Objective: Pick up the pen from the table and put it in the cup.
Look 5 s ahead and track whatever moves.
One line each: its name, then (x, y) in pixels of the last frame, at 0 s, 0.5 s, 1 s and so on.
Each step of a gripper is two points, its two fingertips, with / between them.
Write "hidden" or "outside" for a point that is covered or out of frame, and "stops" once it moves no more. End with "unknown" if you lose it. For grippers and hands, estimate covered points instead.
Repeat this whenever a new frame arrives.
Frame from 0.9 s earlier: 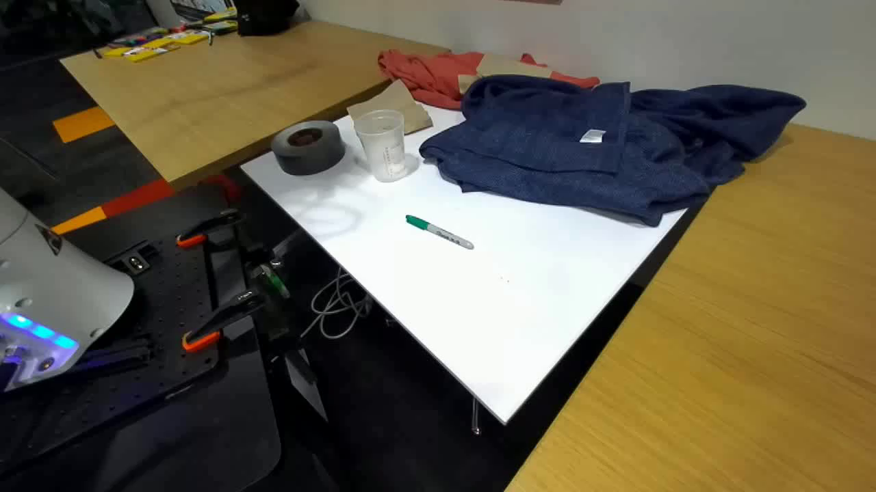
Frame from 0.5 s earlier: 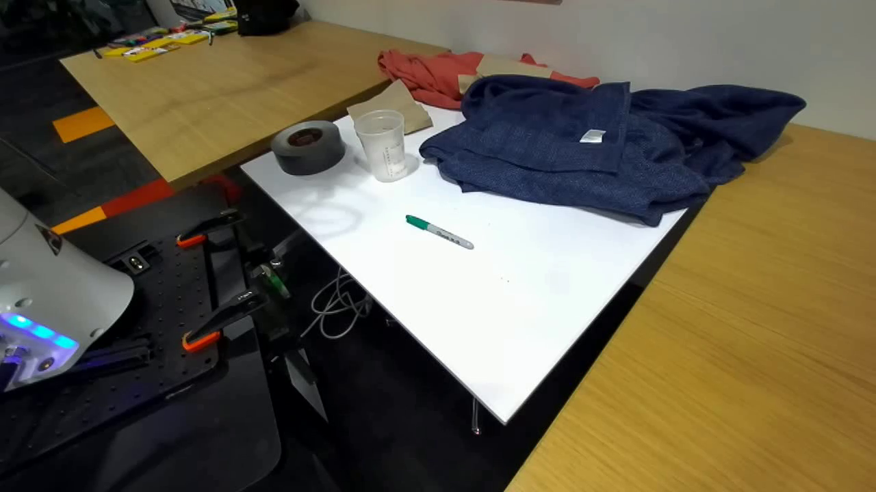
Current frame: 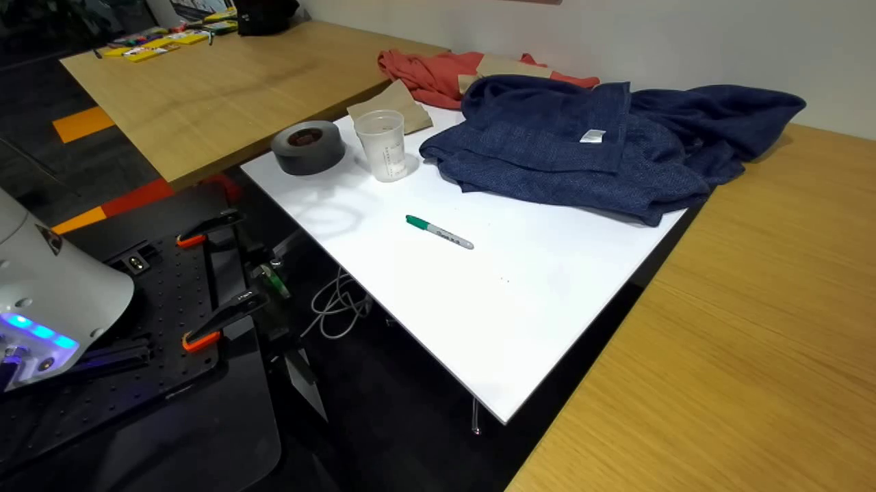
gripper: outside outside (304, 37)/(314, 12) (357, 107)/(375, 75) (397, 155)/(420, 122) (421, 189)/(446, 156) (429, 216)/(456, 183) (432, 239)/(458, 206) (436, 248)/(461, 218) (449, 244)/(458, 233) (452, 231)/(455, 226)

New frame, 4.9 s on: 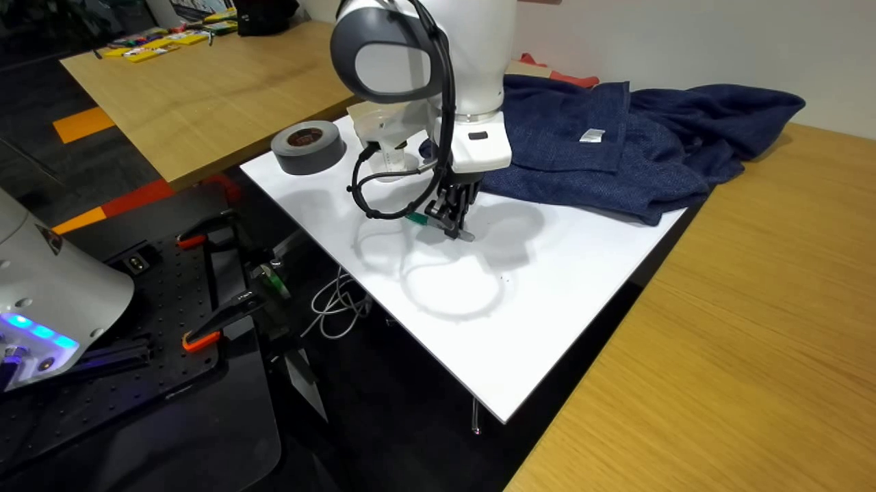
green-capped marker pen: (439, 225) (422, 171) (404, 108) (363, 57) (353, 57) (349, 63) (372, 80) (386, 87) (389, 101) (388, 123) (386, 146)
gripper: (452, 235)/(456, 230) (435, 178)/(439, 174) (416, 105)/(420, 101) (367, 43)/(371, 39) (343, 33)/(347, 31) (355, 52)/(358, 49) (378, 72)/(380, 69) (393, 75)/(395, 73) (392, 83)/(393, 81) (384, 84)/(393, 75) (377, 61)/(393, 45)

